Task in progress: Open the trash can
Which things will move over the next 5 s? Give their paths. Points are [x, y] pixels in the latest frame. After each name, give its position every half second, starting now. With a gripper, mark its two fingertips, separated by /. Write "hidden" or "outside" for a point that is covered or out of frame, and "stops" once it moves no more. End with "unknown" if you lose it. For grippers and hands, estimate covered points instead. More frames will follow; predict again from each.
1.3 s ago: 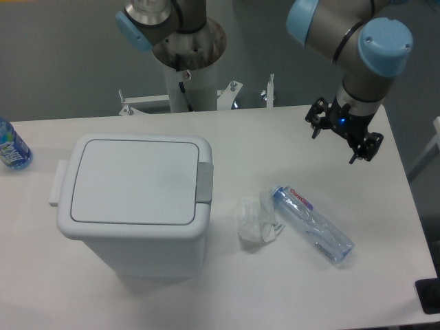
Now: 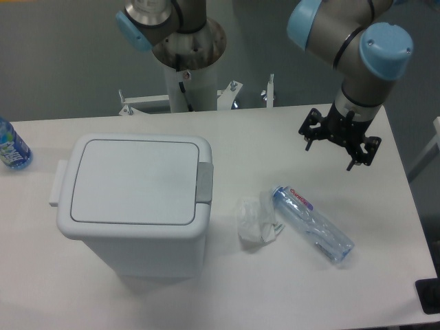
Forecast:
white trash can lid: [135, 181] [135, 181] [135, 181] [135, 181] [135, 181] [135, 181] [135, 181] [135, 181] [83, 156] [70, 153] [68, 153]
gripper: [347, 166]/[310, 147] [354, 167]/[311, 157] [324, 173]/[279, 164] [295, 183]/[247, 174] [263, 190]/[215, 180] [261, 191]/[214, 182] [259, 193]/[212, 184] [258, 194]/[211, 185] [258, 197]/[211, 187] [265, 195]/[217, 186] [319, 185]/[271, 180]

